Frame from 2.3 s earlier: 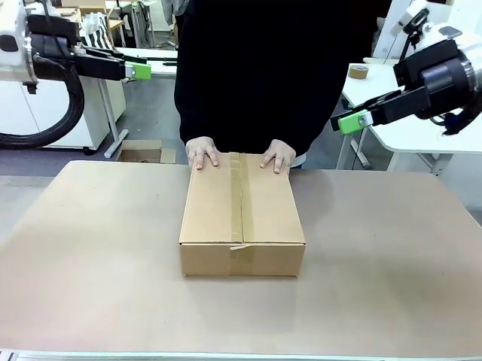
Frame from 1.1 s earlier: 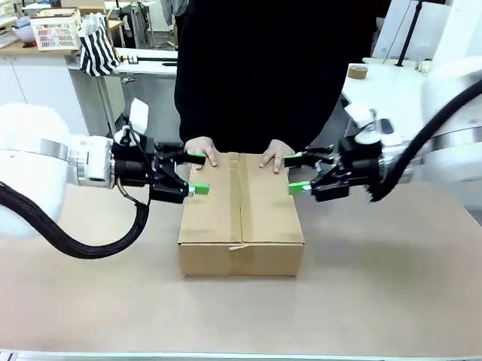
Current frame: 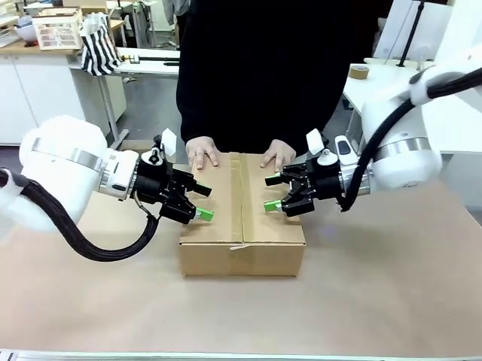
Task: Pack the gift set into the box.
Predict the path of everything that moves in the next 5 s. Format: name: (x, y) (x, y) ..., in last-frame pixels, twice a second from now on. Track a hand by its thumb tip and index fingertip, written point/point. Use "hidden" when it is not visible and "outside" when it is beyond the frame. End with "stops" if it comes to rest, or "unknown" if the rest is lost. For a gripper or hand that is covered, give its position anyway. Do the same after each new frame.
brown packing tape roll: (358, 71) (358, 71) (358, 71) (358, 71) (358, 71) (360, 69) (364, 63) (361, 56) (313, 61) (279, 80) (261, 97)
hand on the left: (218, 152)/(216, 165) (218, 152)/(216, 165) (218, 152)/(215, 165) (224, 149)/(219, 159) outside outside outside (344, 57)/(348, 60) (296, 60)/(306, 50) (267, 69)/(274, 61) (257, 79)/(261, 81)
hand on the right: (262, 166)/(276, 172) (262, 165)/(276, 171) (261, 165)/(276, 171) (264, 165)/(278, 170) (289, 154)/(294, 163) (302, 143)/(309, 146) (341, 85)/(353, 87) (347, 55)/(360, 55) (306, 51)/(314, 62) (280, 66)/(285, 79) (262, 77)/(270, 90)

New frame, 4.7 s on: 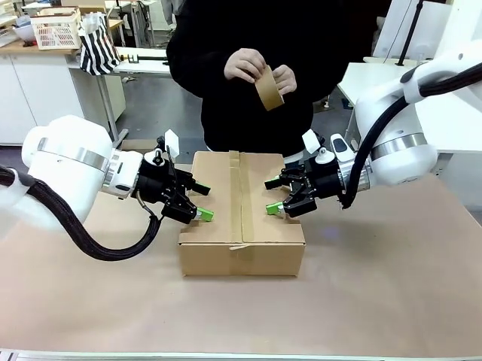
brown packing tape roll: (269, 88) (255, 104) (244, 109) (241, 123) (241, 134) (242, 141) (242, 146) (241, 147) (241, 148) (242, 147) (242, 136)
hand on the left: (261, 73)/(265, 68) (255, 83)/(259, 89) (248, 103)/(250, 113) (250, 146)/(250, 158) (246, 212)/(248, 225) (249, 236)/(248, 251) (250, 253)/(245, 271) (248, 258)/(237, 282) (245, 263)/(229, 293) (249, 216)/(240, 244) (252, 134)/(258, 154)
hand on the right: (273, 74)/(277, 86) (254, 79)/(266, 93) (240, 85)/(255, 100) (240, 103)/(252, 119) (240, 114)/(253, 128) (241, 122)/(254, 135) (241, 128)/(254, 140) (240, 129)/(253, 141) (239, 130)/(253, 142) (241, 129)/(253, 141) (243, 120)/(254, 133)

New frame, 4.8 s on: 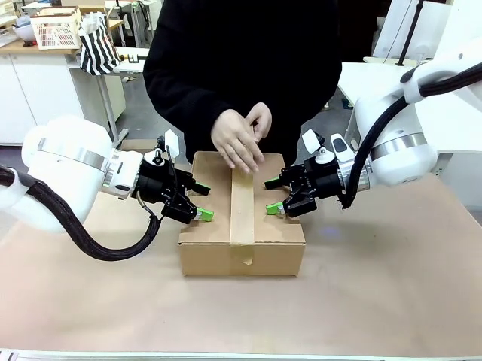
brown packing tape roll: (242, 143) (242, 126) (240, 136) (238, 147) (239, 152) (261, 146) (300, 150) (300, 160) (299, 160) (295, 165) hidden
hand on the left: (257, 140)/(263, 160) (246, 124)/(251, 145) (242, 135)/(248, 154) (241, 144)/(245, 162) (242, 149)/(246, 164) (240, 153)/(249, 164) (234, 151)/(244, 162) (246, 150)/(241, 161) outside outside outside
hand on the right: (244, 126)/(255, 138) (242, 111)/(254, 124) (239, 127)/(251, 136) (239, 141)/(249, 147) (236, 144)/(249, 150) (256, 130)/(270, 141) (293, 135)/(308, 141) (296, 150)/(304, 157) (294, 153)/(302, 159) (288, 159)/(298, 162) outside

